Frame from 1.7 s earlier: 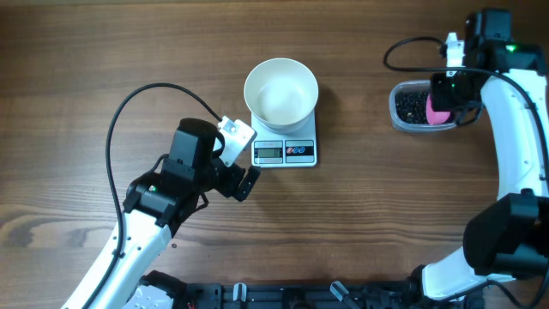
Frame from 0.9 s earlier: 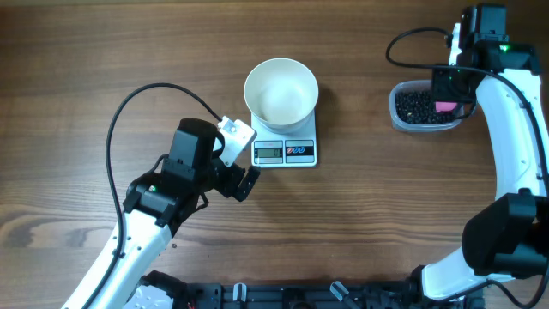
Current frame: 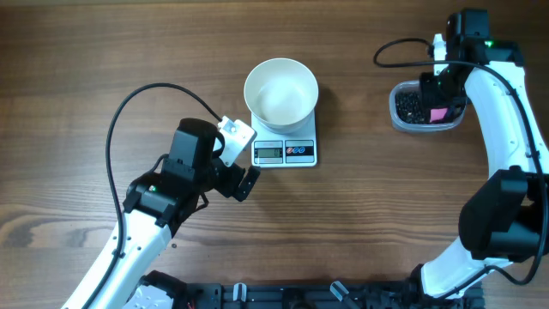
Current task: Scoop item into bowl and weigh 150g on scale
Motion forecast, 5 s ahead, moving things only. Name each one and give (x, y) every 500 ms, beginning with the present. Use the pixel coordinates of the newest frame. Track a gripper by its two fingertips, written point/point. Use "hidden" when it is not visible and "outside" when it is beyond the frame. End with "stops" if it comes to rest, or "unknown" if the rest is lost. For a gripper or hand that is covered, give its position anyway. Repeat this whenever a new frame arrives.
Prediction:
pink scoop with blue handle: (439, 107) (429, 108) (425, 108) (429, 106) (431, 105) (432, 105) (431, 105) (410, 94) (361, 79) (317, 82) (293, 83)
robot's right gripper: (435, 102)/(436, 101) (422, 106)/(423, 106) (426, 108)/(427, 108) (441, 105)/(441, 105) (451, 103)/(452, 104) (454, 107)/(454, 107) (457, 109)/(457, 109) (440, 98)/(441, 98) (385, 80)/(385, 81) (328, 79)/(329, 79) (310, 81)/(311, 81)

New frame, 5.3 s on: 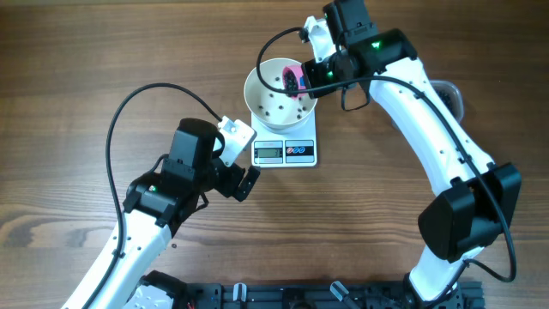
pink scoop with blue handle: (294, 80) (288, 70) (287, 68) (286, 68) (300, 59) (319, 48) (359, 66) (404, 90) (440, 109) (442, 108) (431, 109)
robot's right gripper: (308, 80)/(309, 80) (300, 75)/(301, 75) (301, 74)/(302, 74) (301, 74)/(302, 73) (298, 70)/(299, 69) (314, 63)/(315, 62) (438, 67)/(440, 67) (442, 101)/(443, 101) (446, 101)/(447, 101) (445, 99)/(446, 99) (424, 105)/(425, 105)

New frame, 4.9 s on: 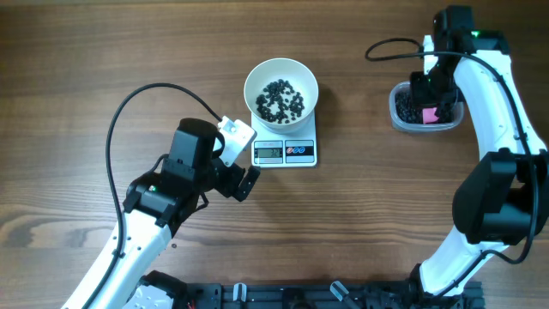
pink scoop with blue handle: (431, 109) (431, 107) (431, 108) (427, 108) (427, 108) (426, 108) (426, 108) (431, 109) (436, 110) (440, 105) (423, 92)
robot's right gripper: (425, 104)/(426, 104) (432, 109)/(433, 109) (436, 107)/(437, 107) (429, 109)/(430, 110) (432, 111)/(433, 111) (433, 108)/(433, 108) (430, 111)/(431, 111) (444, 117)/(445, 117) (458, 119)/(458, 119) (462, 115)/(463, 115) (456, 104)/(457, 105)

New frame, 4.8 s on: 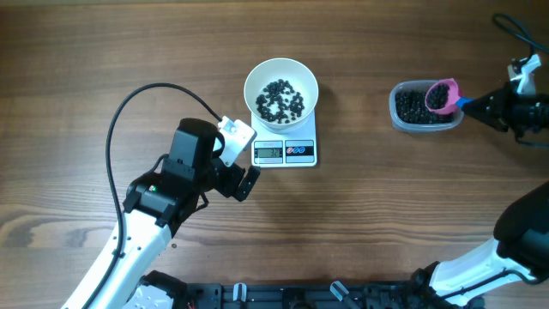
pink scoop with blue handle: (444, 98) (392, 83) (339, 68) (315, 72) (299, 81) hidden hidden hidden (376, 47) (424, 80) (422, 101)
robot's right gripper: (464, 107)/(465, 108) (417, 96)/(417, 97) (363, 76)/(363, 77) (324, 87)/(325, 87) (311, 92)/(311, 92) (302, 90)/(303, 89) (306, 85)/(307, 85) (306, 83)/(307, 82) (393, 62)/(394, 61) (438, 89)/(440, 89) (424, 107)/(425, 107)

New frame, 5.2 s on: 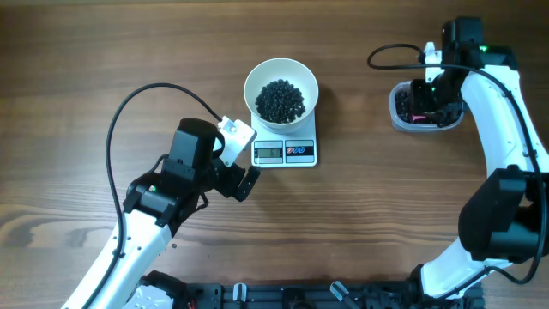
pink scoop with blue handle: (420, 106) (415, 106) (419, 106) (428, 107) (434, 100) (431, 98) (430, 95) (429, 92) (419, 78) (359, 68) (303, 76)
robot's right gripper: (421, 109)/(422, 109) (413, 115)/(414, 115) (423, 119)/(424, 119) (443, 119)/(444, 119) (449, 113)/(450, 114) (447, 111)/(447, 112) (447, 110)/(448, 110) (445, 109)/(445, 110) (445, 97)/(445, 98) (375, 82)/(376, 82) (317, 97)/(318, 97)

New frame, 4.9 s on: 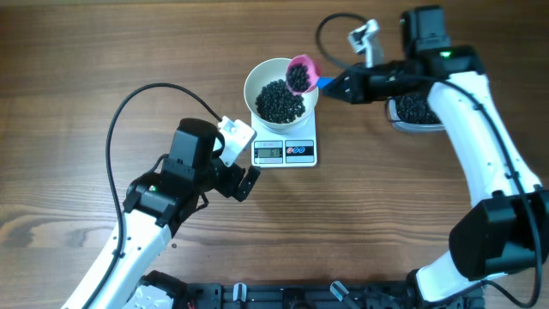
pink scoop with blue handle: (305, 76) (299, 80) hidden hidden hidden (324, 54) hidden hidden hidden hidden hidden
robot's right gripper: (323, 92)/(324, 92) (316, 100)/(317, 100) (314, 95)/(314, 95) (305, 94)/(305, 93) (304, 84)/(305, 83) (384, 66)/(385, 66) (428, 87)/(429, 87) (421, 101)/(422, 101) (443, 113)/(444, 113) (449, 111)/(450, 111) (443, 115)/(444, 115)

